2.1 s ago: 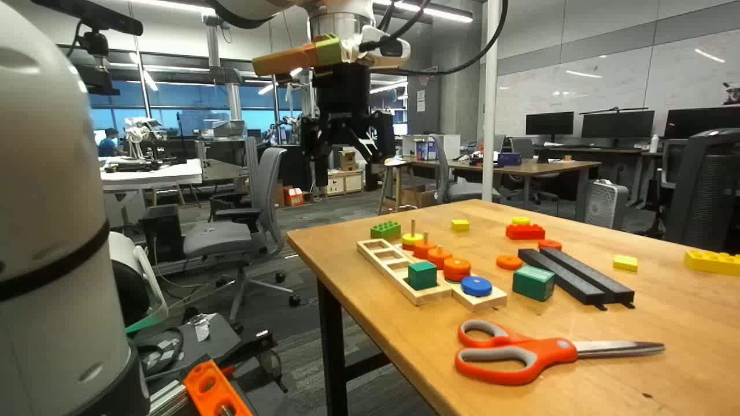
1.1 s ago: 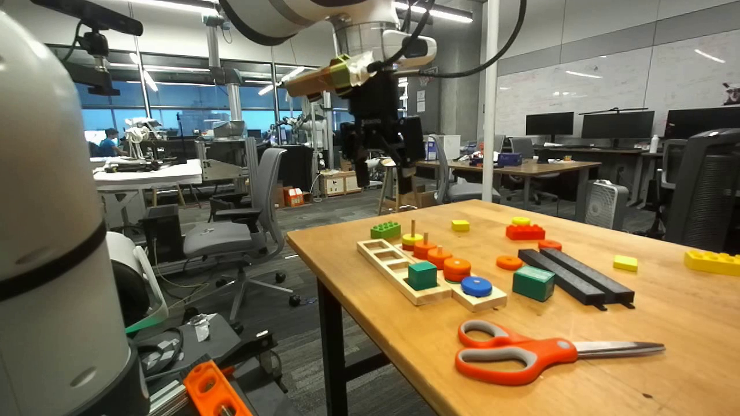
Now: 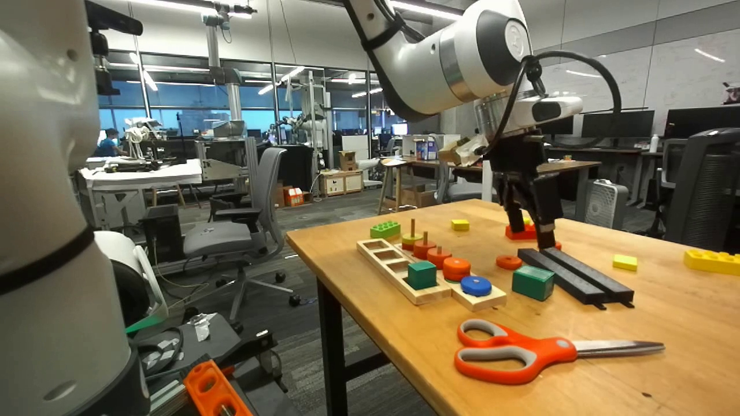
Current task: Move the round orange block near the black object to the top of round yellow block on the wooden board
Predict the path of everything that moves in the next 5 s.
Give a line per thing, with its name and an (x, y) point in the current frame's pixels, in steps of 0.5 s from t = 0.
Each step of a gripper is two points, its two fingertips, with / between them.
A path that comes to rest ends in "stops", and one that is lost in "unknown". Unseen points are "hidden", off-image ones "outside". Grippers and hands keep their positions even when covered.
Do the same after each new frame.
round orange block: (509, 262) (509, 262) (509, 262) (509, 262) (509, 262) (509, 262) (509, 262) (509, 260) (512, 237) (485, 206) (435, 194)
gripper: (546, 247)/(518, 233) (517, 248)/(502, 233) (521, 249)/(510, 233) (510, 254)/(503, 237) (508, 262)/(502, 244) (509, 269)/(504, 250) (507, 272)/(502, 254) (508, 268)/(505, 258) (515, 250)/(511, 241) (492, 208)/(488, 201) (434, 200)/(427, 194)

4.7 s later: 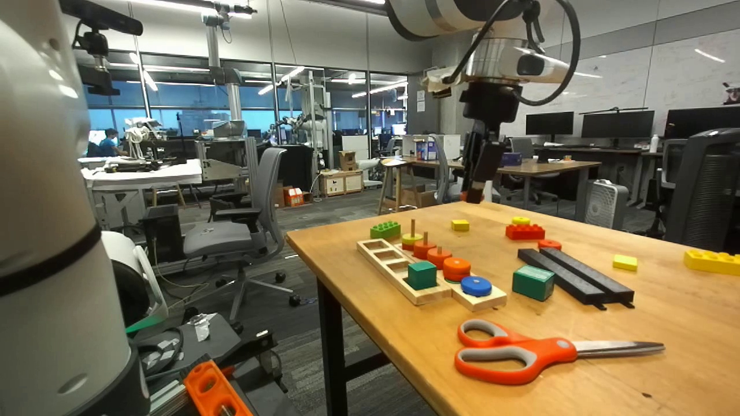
round orange block: (472, 196) (419, 194) (414, 204) (409, 214) (415, 216) (416, 216) (415, 218) (410, 224) (405, 230) (404, 235) (406, 237)
gripper: (473, 203)/(468, 196) (421, 201)/(414, 195) (408, 208)/(399, 202) (412, 221)/(404, 215) (419, 223)/(411, 216) (421, 222)/(413, 215) (420, 223)/(412, 216) (418, 223)/(410, 216) (411, 230)/(403, 223) (408, 241)/(396, 230) (426, 226)/(410, 211)

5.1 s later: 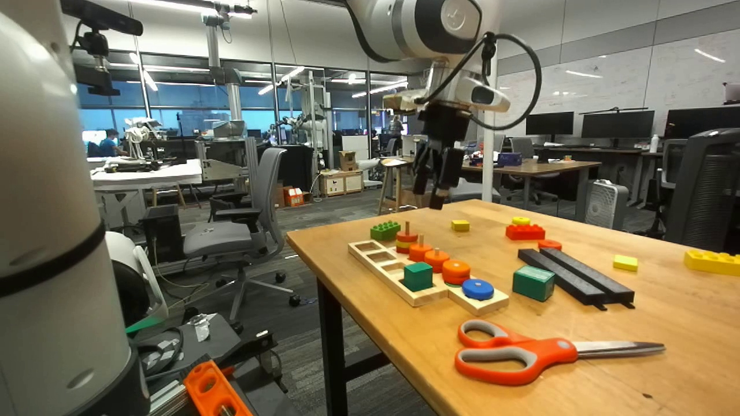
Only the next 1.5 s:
gripper: (435, 210)/(418, 197) (468, 110)/(450, 106) (476, 12)/(467, 15) (427, 24)/(419, 40)

